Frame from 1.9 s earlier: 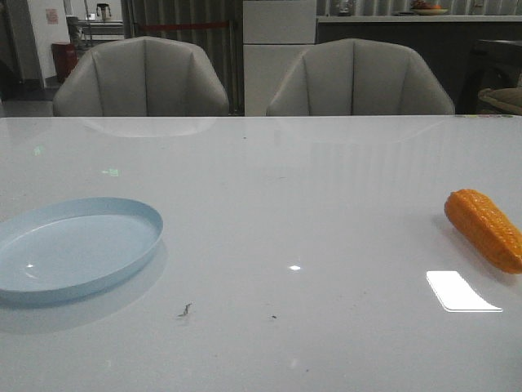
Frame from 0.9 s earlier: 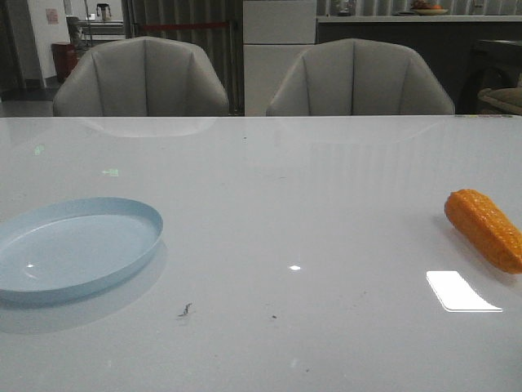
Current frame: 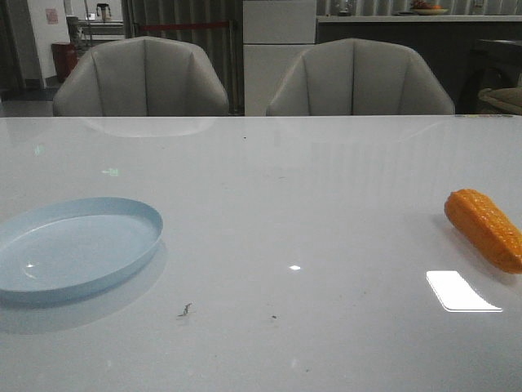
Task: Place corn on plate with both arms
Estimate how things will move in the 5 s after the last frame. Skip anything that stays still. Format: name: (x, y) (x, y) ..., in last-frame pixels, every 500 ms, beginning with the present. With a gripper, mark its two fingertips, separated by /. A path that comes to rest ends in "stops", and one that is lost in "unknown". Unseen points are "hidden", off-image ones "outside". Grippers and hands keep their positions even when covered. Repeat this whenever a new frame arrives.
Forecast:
light blue plate: (69, 249) (69, 249) (69, 249) (69, 249) (69, 249) (69, 249) (69, 249) (86, 243) (151, 155) (240, 190) (276, 236)
robot's left gripper: outside outside outside outside outside outside/(3, 216) outside/(11, 256) outside/(5, 256) (74, 148)/(84, 144) (194, 167)/(204, 163) (190, 244)/(201, 241)
robot's right gripper: outside outside outside (519, 121)/outside (520, 137)/outside (520, 140)/outside outside outside outside outside outside

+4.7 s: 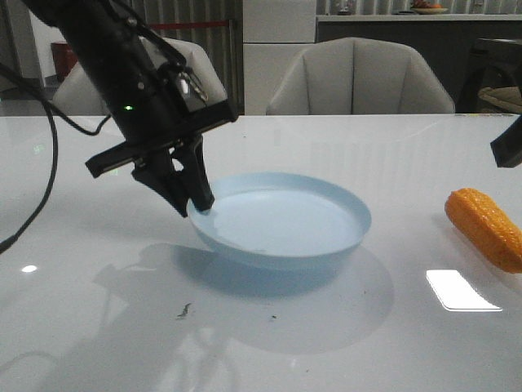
light blue plate: (279, 220) (274, 247) stops
orange corn cob: (487, 230) (487, 230) (487, 230) (487, 230) (487, 230) (487, 230) (487, 230) (487, 230) (489, 231) (491, 215) (438, 160)
robot's left gripper: (197, 221)/(207, 217) (192, 241)/(207, 237) (216, 149)/(244, 140) outside (35, 1)/(65, 8) outside/(23, 48) outside outside outside stops
robot's right gripper: outside outside outside outside outside outside outside (487, 149)/outside (469, 216)/(518, 221) (471, 226)/(519, 229) (409, 133)/(448, 130)

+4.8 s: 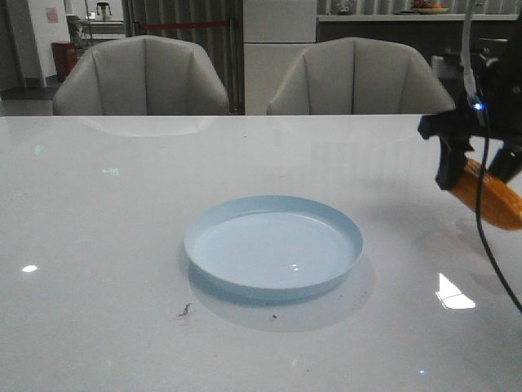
orange corn cob: (485, 194) (377, 116) (335, 189) (313, 226) (308, 227) stops
robot's right gripper: (456, 191)/(499, 191) (338, 108)/(373, 102) (273, 200)/(305, 186) (274, 230)/(307, 215) (256, 164)/(298, 151) (375, 7)/(427, 13) outside outside stops

